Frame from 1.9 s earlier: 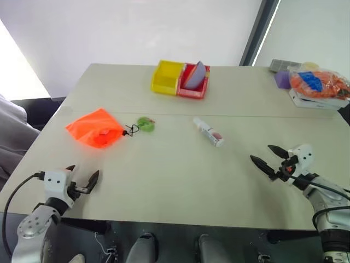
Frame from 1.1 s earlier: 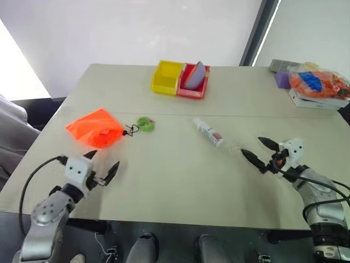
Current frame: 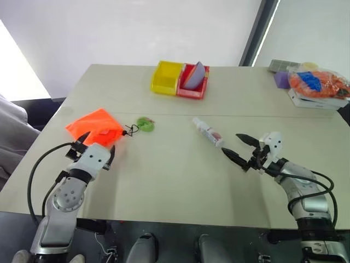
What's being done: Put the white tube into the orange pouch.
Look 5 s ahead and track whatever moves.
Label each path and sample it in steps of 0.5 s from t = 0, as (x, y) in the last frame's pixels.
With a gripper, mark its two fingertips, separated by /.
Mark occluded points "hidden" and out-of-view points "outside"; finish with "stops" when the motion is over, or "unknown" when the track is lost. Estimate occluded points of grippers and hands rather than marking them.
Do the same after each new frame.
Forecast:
orange drawstring pouch: (96, 129) (96, 129) (96, 128) (95, 128) (96, 127) (97, 127) (100, 129) (104, 131) (107, 133) (109, 134) (119, 140)
white tube: (208, 132) (208, 132) (208, 132) (208, 132) (208, 132) (208, 132) (207, 133) (204, 134) (201, 135) (161, 153) (152, 152)
left gripper: (90, 131)/(114, 145) (85, 131)/(109, 145) (88, 132)/(107, 143) (91, 134)/(105, 141) (96, 134)/(102, 138) (103, 131)/(107, 133) (110, 130)/(114, 132) (116, 131)/(119, 134) (121, 133)/(125, 136) (123, 133)/(126, 136) (132, 138)/(136, 141)
right gripper: (221, 147)/(236, 134) (220, 148)/(235, 135) (213, 152)/(227, 137) (206, 156)/(218, 140) (199, 159)/(211, 141) (187, 157)/(200, 139) (188, 151)/(200, 137) (194, 147)/(204, 136) (201, 142)/(208, 136) (166, 161)/(169, 151) (155, 158)/(159, 149)

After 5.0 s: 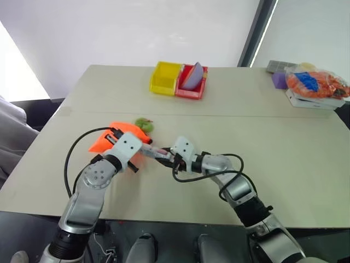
orange drawstring pouch: (119, 140) (123, 143) (123, 150) (125, 156) (128, 161) (129, 163) (130, 165) (131, 164) (132, 164) (132, 162) (131, 161)
white tube: (152, 152) (141, 156) (134, 164) hidden hidden hidden hidden (132, 166) (134, 167) hidden hidden
green drawstring tag: (144, 125) (143, 128) (145, 132) (145, 134) (150, 139) (155, 142) (163, 135) (171, 117) (166, 114) (174, 105) (172, 101)
left gripper: (132, 138)/(136, 141) (139, 145)/(142, 147) (139, 153)/(142, 156) (138, 169)/(140, 172) (135, 177)/(139, 182) (132, 168)/(141, 181) (133, 153)/(145, 164) (135, 136)/(149, 147) (143, 138)/(154, 151) (153, 140)/(164, 155) (153, 141)/(164, 153)
right gripper: (155, 158)/(159, 149) (144, 160)/(148, 151) (137, 172)/(140, 161) (154, 172)/(158, 153) (154, 155)/(161, 142) (153, 145)/(159, 139) (169, 134)/(171, 132) (179, 117)/(182, 116) (174, 115)/(177, 113) (181, 106)/(184, 104) (180, 101)/(182, 100)

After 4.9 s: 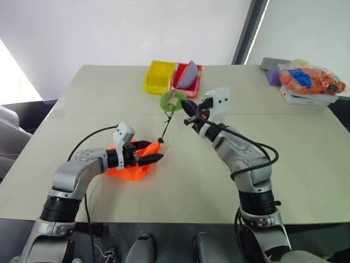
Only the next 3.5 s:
green drawstring tag: (173, 101) (168, 101) (169, 101) (170, 101) (171, 101) (176, 101) (187, 102) (174, 127)
left gripper: (153, 142)/(164, 155) (154, 135)/(166, 146) (156, 131)/(171, 143) (156, 137)/(167, 146) (156, 143)/(163, 149) (154, 152)/(158, 155) (146, 160)/(150, 163) (135, 148)/(149, 160)
right gripper: (180, 101)/(183, 100) (177, 101)/(179, 100) (177, 101)/(179, 100) (177, 100)/(180, 99) (178, 99)/(181, 98) (184, 98)/(186, 96) (194, 99)/(196, 97) (191, 112)/(205, 105)

